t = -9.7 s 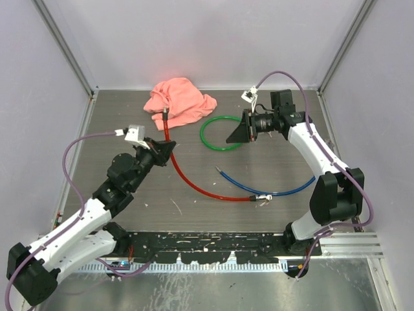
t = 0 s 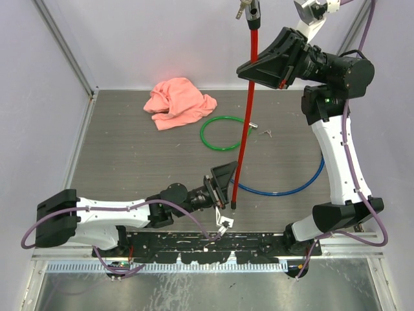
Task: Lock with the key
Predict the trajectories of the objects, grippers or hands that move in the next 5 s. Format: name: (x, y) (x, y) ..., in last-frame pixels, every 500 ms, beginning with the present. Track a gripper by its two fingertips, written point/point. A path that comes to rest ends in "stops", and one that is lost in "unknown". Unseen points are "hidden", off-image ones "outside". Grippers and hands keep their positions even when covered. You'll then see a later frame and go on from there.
red cable lock with keys: (248, 97) (248, 97) (245, 97) (241, 101) (237, 113) (232, 125) (231, 132) (231, 135) (231, 139) (231, 142) (232, 146)
robot's left gripper: (238, 164)/(234, 172) (241, 169)/(237, 176) (247, 178)/(240, 183) (246, 182)/(245, 184) (233, 178)/(234, 182) (231, 155)/(232, 159) (242, 156)/(242, 158) (234, 164)/(233, 167) (240, 172)/(239, 174) (239, 173)/(237, 175) (236, 174)/(234, 176)
robot's right gripper: (238, 72)/(237, 69) (237, 72)/(236, 69) (232, 69)/(231, 68) (231, 72)/(230, 70) (230, 87)/(230, 85) (229, 109)/(229, 105) (230, 123)/(230, 119) (229, 121)/(229, 117) (229, 120)/(229, 117) (229, 123)/(229, 119) (230, 125)/(230, 121)

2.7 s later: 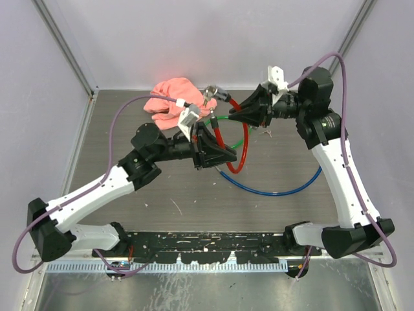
red cable lock with keys: (231, 128) (231, 133) (231, 136) (231, 140) (231, 143) (232, 146) (232, 143) (232, 141) (231, 142) (229, 148) (229, 150)
robot's left gripper: (236, 152)/(236, 155) (240, 158)/(239, 160) (236, 166)/(234, 168) (240, 172)/(238, 174) (238, 174)/(236, 176) (237, 175)/(235, 176) (236, 173)/(233, 174) (233, 171)/(230, 172) (231, 174)/(228, 175) (229, 180)/(226, 182) (231, 178)/(229, 180)
robot's right gripper: (228, 116)/(229, 112) (230, 123)/(230, 119) (229, 120)/(229, 117) (229, 120)/(229, 117) (229, 123)/(229, 119) (231, 128)/(230, 125) (237, 129)/(236, 125) (238, 119)/(239, 115) (232, 118)/(232, 114) (230, 119)/(230, 115) (232, 127)/(232, 123)

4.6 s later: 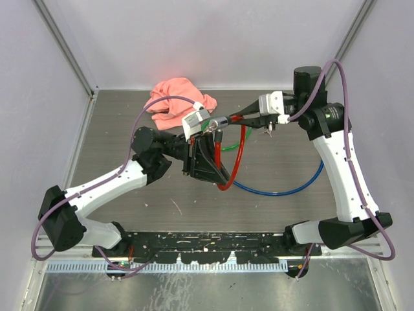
red cable lock with keys: (228, 149) (229, 150) (228, 154) (223, 170) (220, 181) (220, 179) (219, 178) (219, 176) (219, 174) (218, 173) (218, 171)
robot's left gripper: (230, 180)/(228, 182) (231, 179)/(229, 181) (228, 179)/(227, 182) (227, 180)/(227, 182) (221, 189)/(221, 191) (221, 190)/(220, 192) (222, 185)/(222, 187) (222, 176)/(222, 178) (219, 166)/(219, 168) (221, 164)/(221, 165) (217, 163)/(217, 165)
robot's right gripper: (230, 121)/(230, 117) (232, 127)/(232, 124) (233, 127)/(232, 116) (230, 130)/(230, 117) (237, 147)/(245, 138) (232, 170)/(240, 171) (223, 178)/(230, 181) (219, 178)/(225, 181) (219, 187)/(227, 194) (209, 187)/(214, 193) (209, 176)/(212, 180)

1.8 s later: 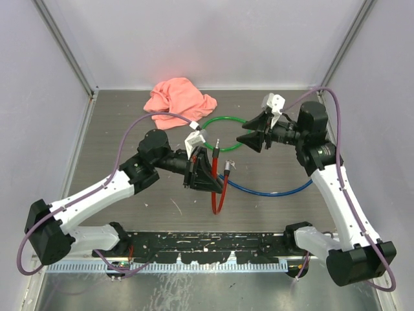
red cable lock with keys: (220, 181) (220, 180) (219, 178) (219, 176) (219, 175) (218, 173) (218, 171) (218, 170) (218, 168) (217, 167) (217, 165)
robot's left gripper: (223, 186)/(223, 189) (220, 191)/(219, 193) (222, 186)/(222, 188) (223, 182)/(223, 184) (219, 167)/(219, 169) (220, 164)/(220, 166) (219, 163)/(218, 165) (216, 163)/(215, 165) (215, 166)/(214, 167) (226, 161)/(225, 162) (231, 174)/(229, 176)
robot's right gripper: (237, 138)/(242, 126) (235, 164)/(244, 164) (225, 179)/(233, 181) (219, 179)/(224, 183) (219, 185)/(228, 190) (211, 190)/(218, 197) (209, 177)/(211, 182) (208, 173)/(210, 175) (207, 153)/(207, 154) (224, 89)/(225, 87) (229, 94)/(229, 91)

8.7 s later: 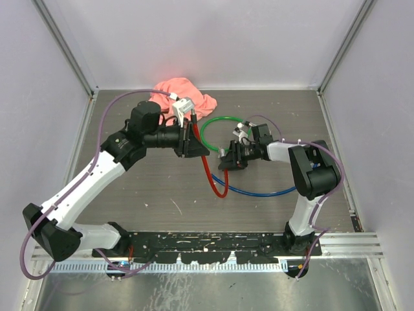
red cable lock with keys: (210, 164) (216, 155) (221, 146) (222, 153) (221, 162) (214, 148) (204, 129) (198, 116) (193, 104) (192, 89) (219, 88)
robot's left gripper: (207, 150)/(209, 151) (215, 137)/(216, 139) (226, 136)/(228, 138) (230, 147)/(231, 149) (223, 166)/(224, 168) (211, 155)/(213, 156) (202, 119)/(205, 120) (196, 95)/(198, 97) (195, 94)/(198, 95) (169, 82)/(189, 97) (170, 123)/(189, 132)
robot's right gripper: (218, 168)/(222, 170) (222, 167)/(230, 167) (217, 172)/(225, 171) (225, 172)/(225, 172) (220, 154)/(220, 154) (224, 145)/(225, 145) (231, 155)/(240, 156) (234, 150)/(238, 130) (202, 144)/(202, 136) (204, 104)/(205, 101) (223, 100)/(225, 98)

